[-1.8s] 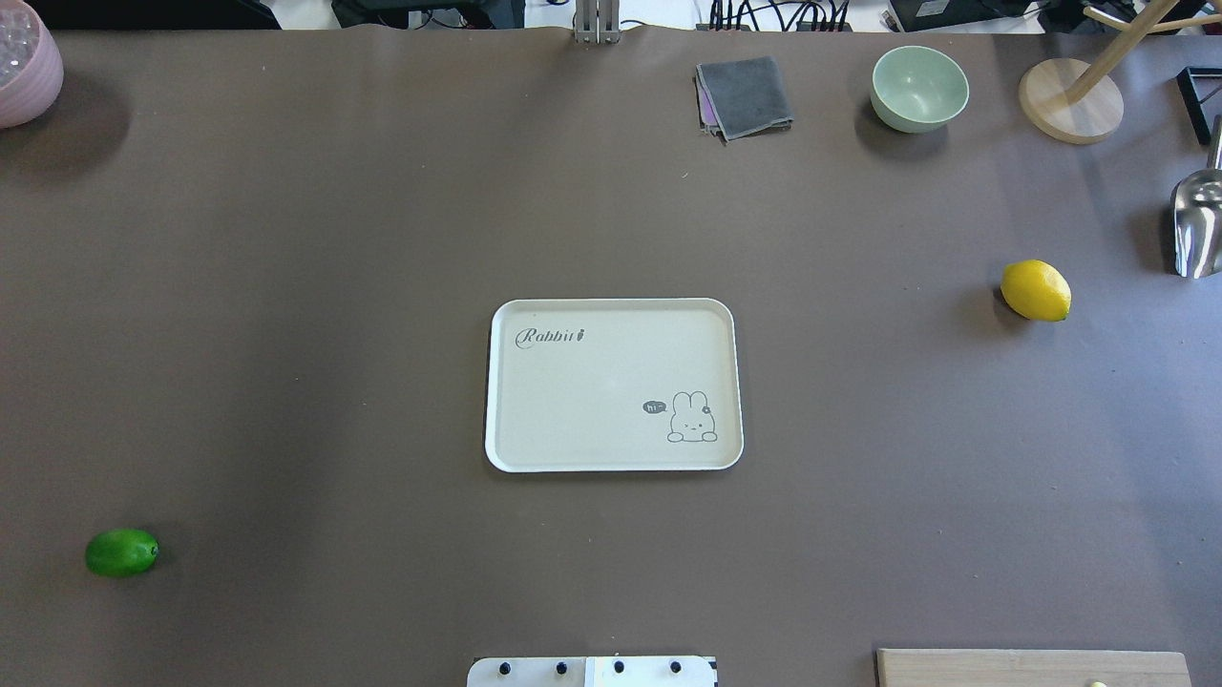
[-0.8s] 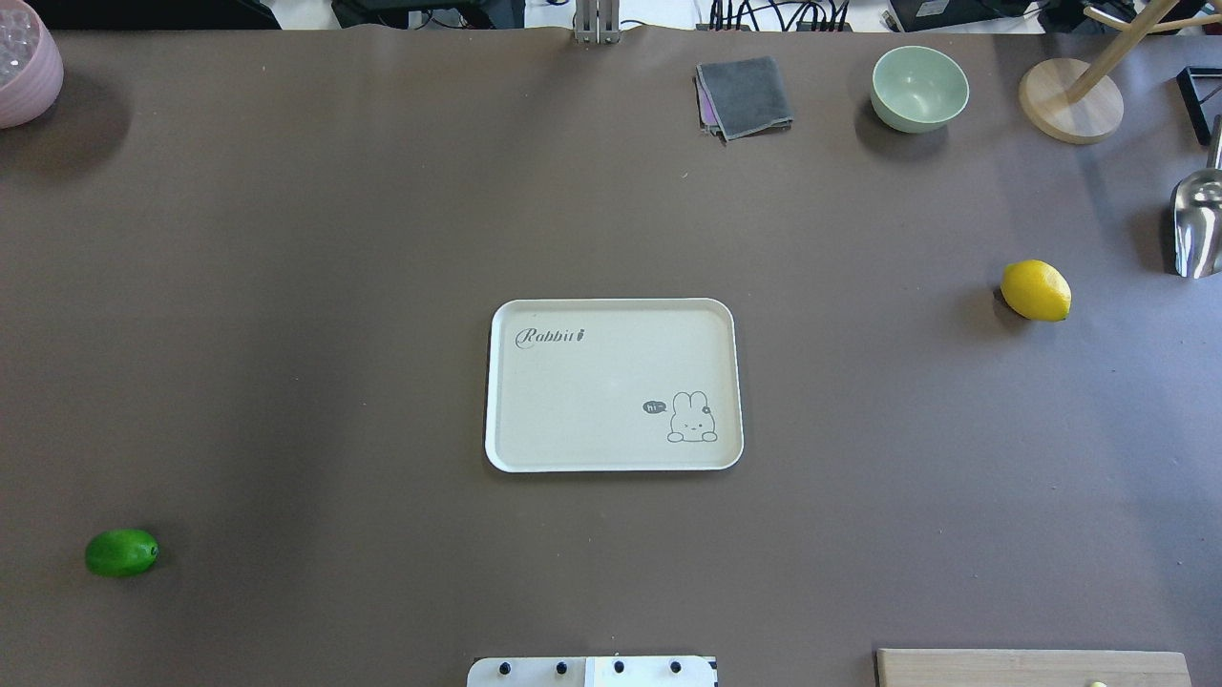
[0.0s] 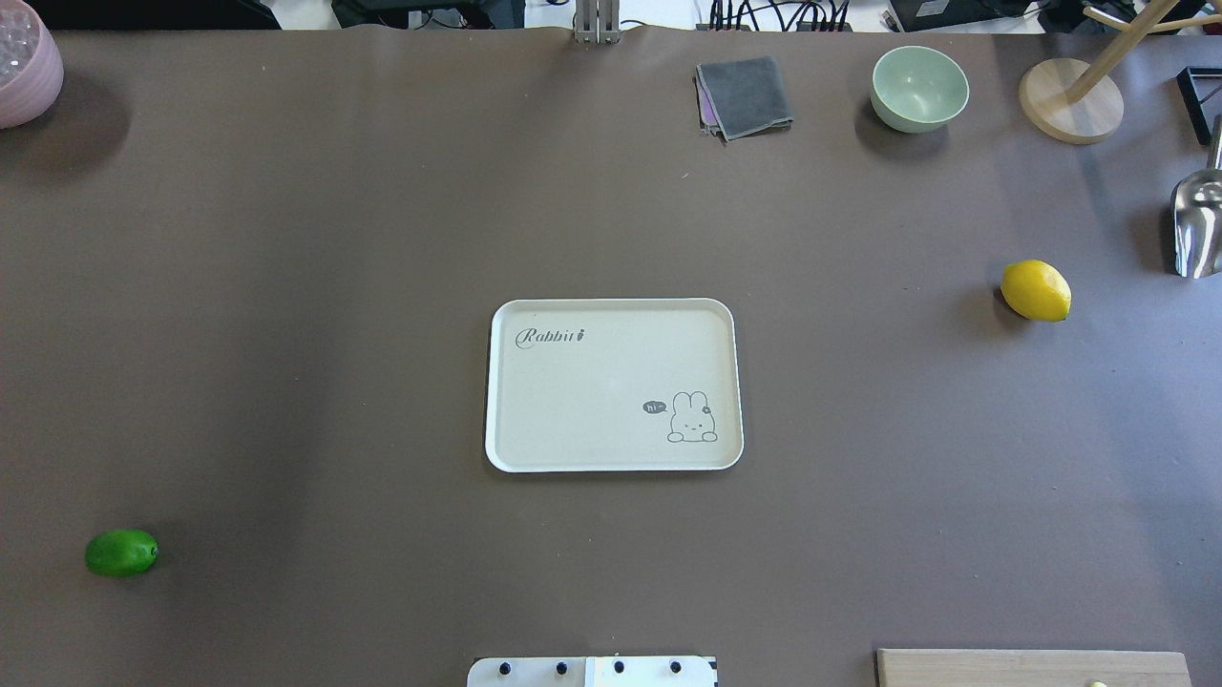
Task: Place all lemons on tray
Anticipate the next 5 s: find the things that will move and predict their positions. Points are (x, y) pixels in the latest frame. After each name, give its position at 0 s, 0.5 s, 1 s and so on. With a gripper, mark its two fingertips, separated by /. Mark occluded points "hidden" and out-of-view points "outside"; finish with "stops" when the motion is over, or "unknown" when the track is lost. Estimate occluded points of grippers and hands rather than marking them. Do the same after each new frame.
green lime: (122, 553) (122, 553) (122, 553) (122, 553) (122, 553) (122, 553) (122, 553) (125, 550) (195, 517) (312, 449) (441, 368)
robot's left gripper: outside outside outside (18, 400)/(59, 443) (49, 478)/(74, 533) (82, 507)/(100, 566) (110, 517)/(125, 574) (121, 531)/(130, 567) (182, 508)/(194, 537) (301, 440)/(320, 458) (429, 360)/(458, 369)

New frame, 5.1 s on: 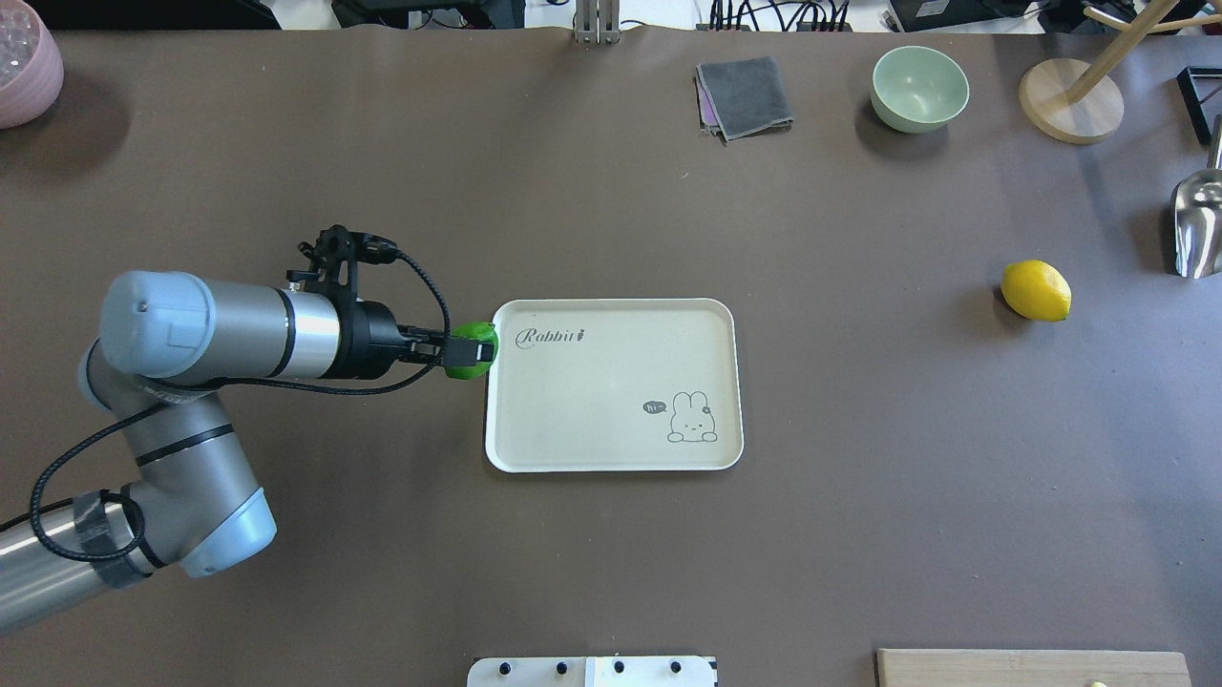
green lime: (470, 349) (518, 327) (545, 329) stops
yellow lemon: (1035, 290) (1035, 290) (1035, 290) (1035, 290) (1035, 290) (1035, 290) (1035, 290) (1035, 290) (1035, 290) (1011, 292) (894, 295)
robot's left gripper: (452, 346)/(483, 353) (516, 316)/(551, 320) (519, 324)/(574, 331) (444, 266)/(503, 270) (210, 164)/(275, 186) outside outside stops
robot's right gripper: outside outside outside outside outside outside (1120, 270)/(1177, 237) (1051, 294)/(1105, 256) (1022, 313)/(1070, 275) (997, 306)/(1032, 281) (913, 285)/(952, 270)

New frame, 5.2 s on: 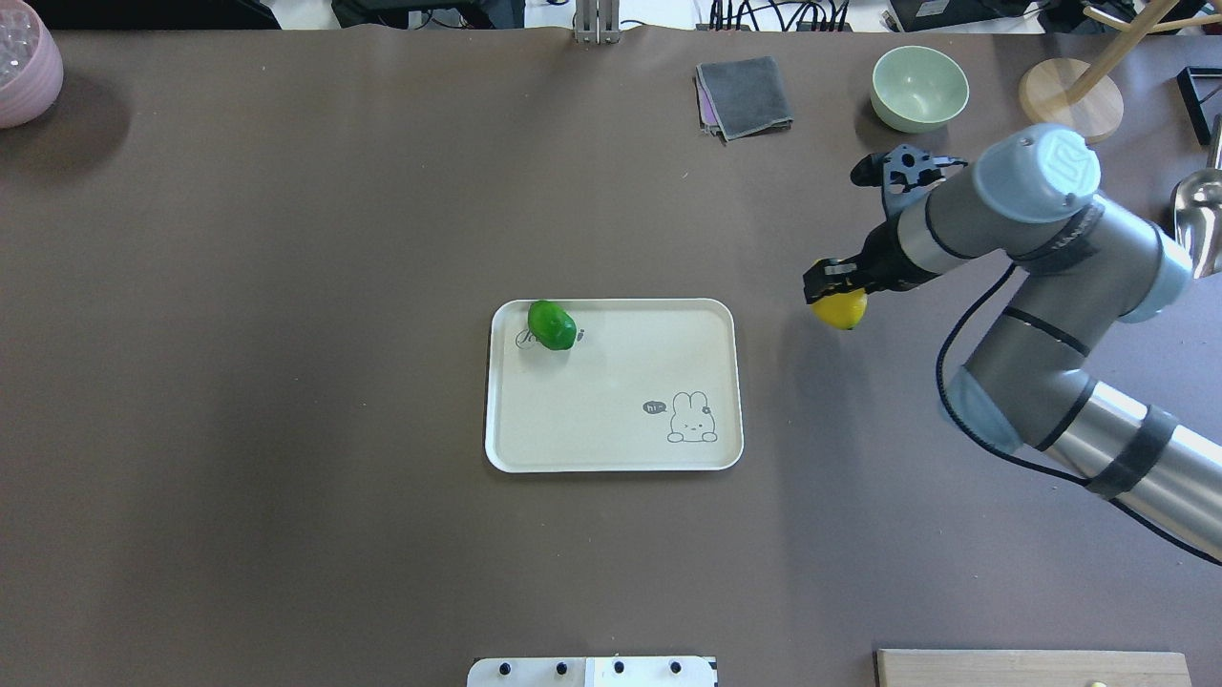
yellow lemon: (836, 296) (710, 331) (685, 337) stops
robot's right gripper: (811, 296)/(853, 290) (674, 331)/(722, 333) (653, 332)/(713, 334) (681, 283)/(753, 282) (818, 218)/(888, 206) (1044, 207)/(1112, 183) outside outside outside outside outside

